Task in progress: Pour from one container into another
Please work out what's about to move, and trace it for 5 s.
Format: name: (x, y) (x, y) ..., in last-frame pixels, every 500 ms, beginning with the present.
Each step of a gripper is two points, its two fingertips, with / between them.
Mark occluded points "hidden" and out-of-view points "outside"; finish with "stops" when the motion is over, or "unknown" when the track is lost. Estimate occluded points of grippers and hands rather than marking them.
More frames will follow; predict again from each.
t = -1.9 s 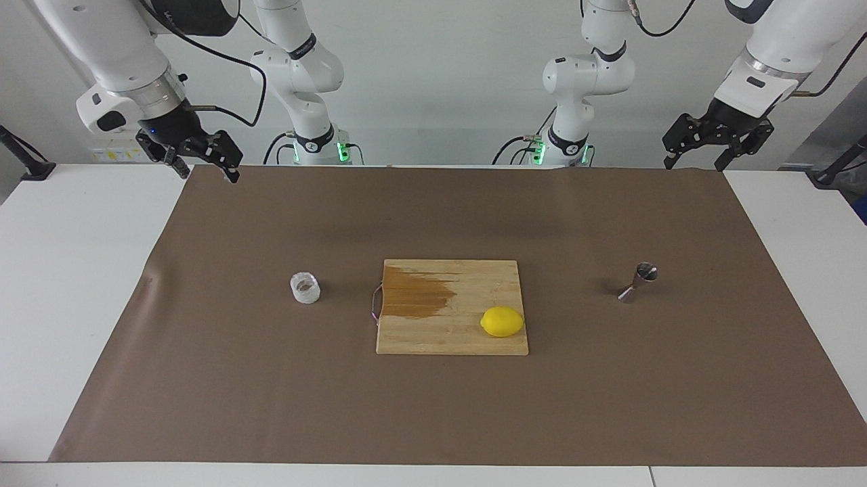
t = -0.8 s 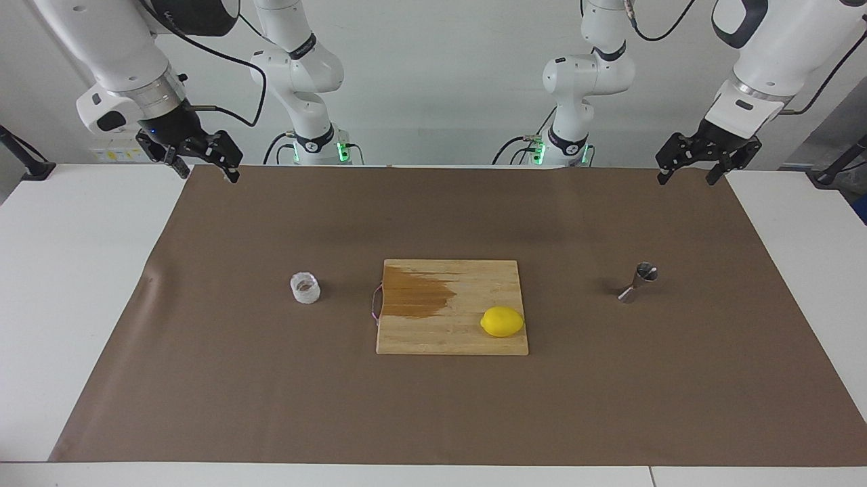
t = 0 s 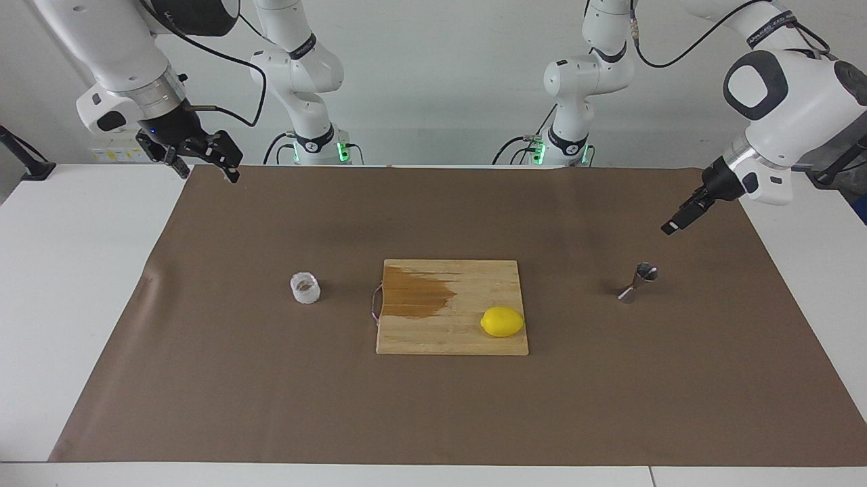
robot's left gripper: (668, 230)/(684, 211) (679, 247)/(665, 218) (683, 268)/(654, 238) (678, 272)/(646, 245) (669, 276)/(637, 249) (661, 284)/(628, 259) stops

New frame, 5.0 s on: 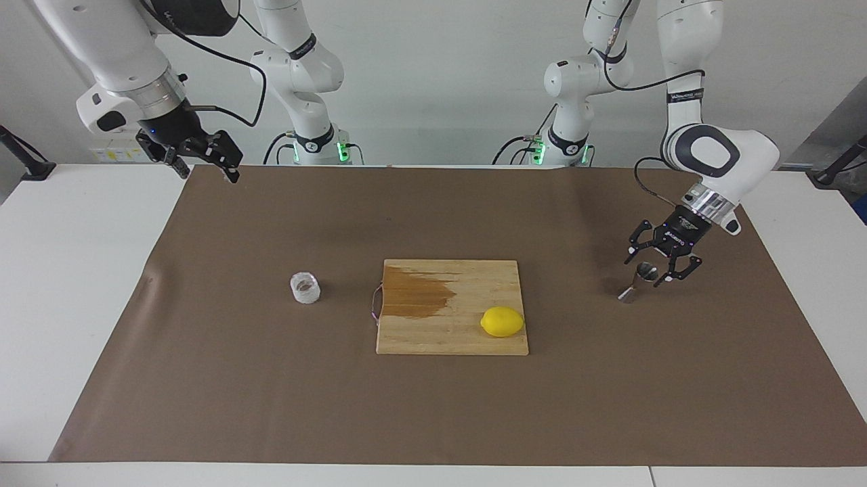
metal jigger: (638, 281) (638, 281) (638, 281) (638, 281) (637, 281) (636, 281) (628, 280) (594, 273) (542, 265) (481, 263) (442, 266)
robot's left gripper: (657, 286)/(630, 265) (659, 285)/(632, 265) (657, 285)/(632, 266) (656, 285)/(632, 267) (650, 284)/(633, 270) (650, 284)/(633, 270) (648, 282)/(631, 268) (609, 275)/(593, 259) (554, 267)/(540, 249) (492, 262)/(476, 246) (455, 265)/(439, 250)

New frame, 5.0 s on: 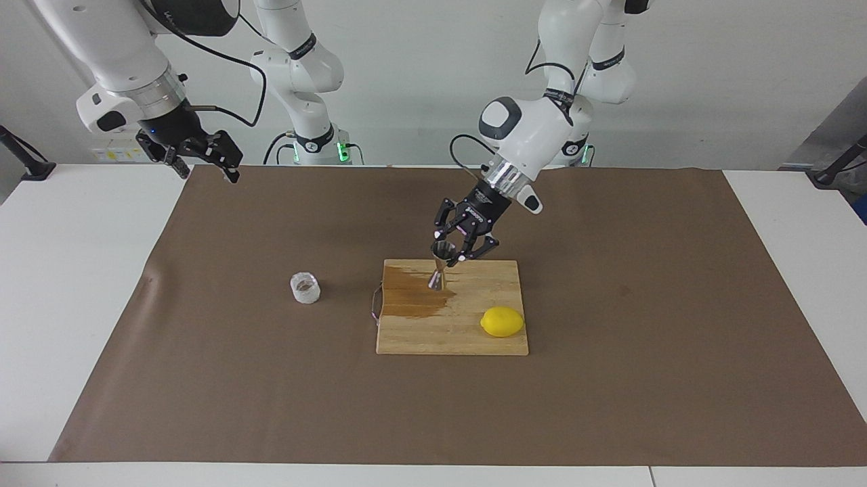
metal jigger: (439, 266) (422, 284) (411, 283) stops
robot's left gripper: (451, 266)/(436, 252) (429, 284)/(414, 270) (417, 283)/(404, 269) (415, 283)/(402, 269) (413, 282)/(399, 268) (421, 282)/(396, 256) (440, 275)/(411, 248) (468, 281)/(446, 252) (511, 295)/(492, 267) (564, 294)/(551, 265) (622, 278)/(614, 254)
robot's right gripper: (188, 174)/(234, 178) (188, 174)/(234, 178) (188, 174)/(234, 178) (188, 174)/(234, 178) (188, 174)/(234, 178) (188, 174)/(234, 178) (188, 174)/(234, 178) (188, 174)/(234, 178) (191, 172)/(238, 173) (205, 204)/(248, 183) (226, 245)/(252, 213)

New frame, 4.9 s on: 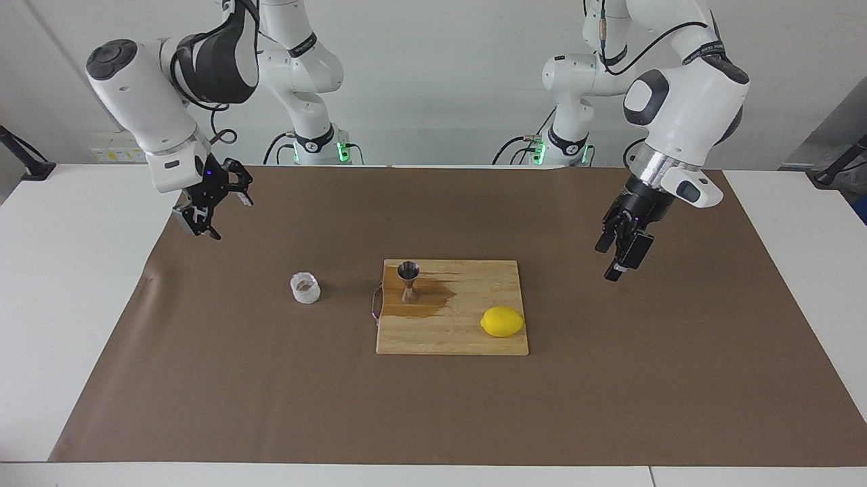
small clear cup: (305, 287) (305, 287) (305, 287) (305, 287) (305, 287) (306, 288) (319, 285) (347, 271) (371, 260) (390, 254) (394, 252)
robot's left gripper: (612, 278)/(602, 252) (653, 268)/(663, 248) (667, 241)/(701, 230) (664, 201)/(708, 196) (654, 180)/(699, 178) (653, 179)/(698, 177) (662, 177)/(707, 176) stops
robot's right gripper: (218, 236)/(248, 205) (260, 277)/(278, 243) (279, 288)/(294, 254) (299, 306)/(310, 273) (303, 309)/(314, 277) (311, 305)/(317, 287) (323, 304)/(328, 286) (343, 290)/(350, 270) (368, 279)/(375, 259) (384, 272)/(391, 253) (381, 270)/(388, 252)

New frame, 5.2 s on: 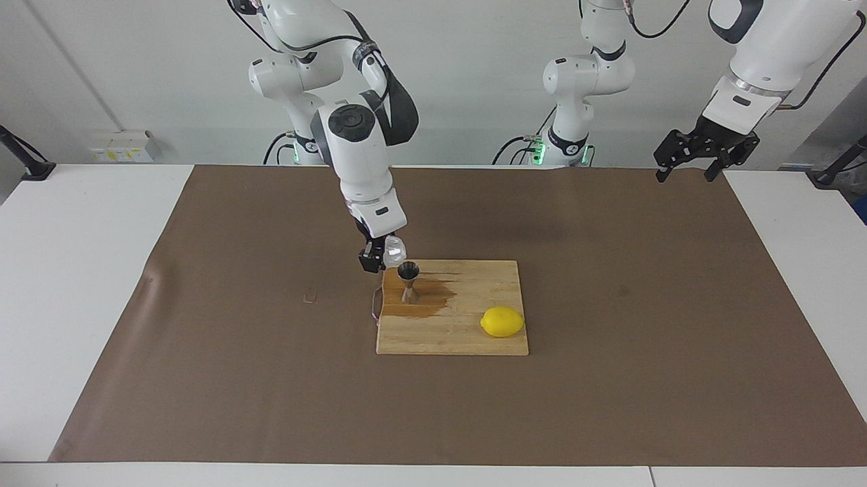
small clear cup: (393, 252) (395, 250) (395, 254) (390, 253) (390, 250) (390, 250) (390, 250) (391, 251) (394, 253) (392, 256) (373, 263)
robot's right gripper: (381, 269)/(389, 252) (381, 267)/(389, 249) (382, 271)/(388, 253) (375, 268)/(382, 251) (375, 265)/(383, 248) (374, 265)/(382, 248) (374, 265)/(382, 248) (374, 265)/(383, 248) (377, 269)/(387, 253) (382, 274)/(393, 257) (364, 283)/(374, 264)

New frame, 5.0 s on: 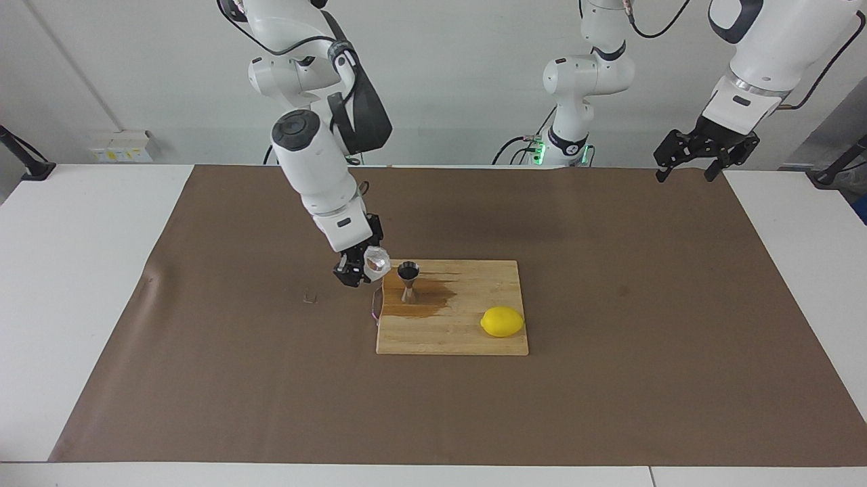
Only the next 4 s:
small clear cup: (377, 262) (325, 274) (302, 276) stops
robot's right gripper: (367, 282)/(377, 263) (326, 293)/(332, 274) (306, 295)/(311, 277) (304, 293)/(309, 277) (306, 300)/(314, 274) (305, 279)/(317, 247) (282, 266)/(307, 237) (263, 225)/(302, 215) (234, 189)/(279, 191)

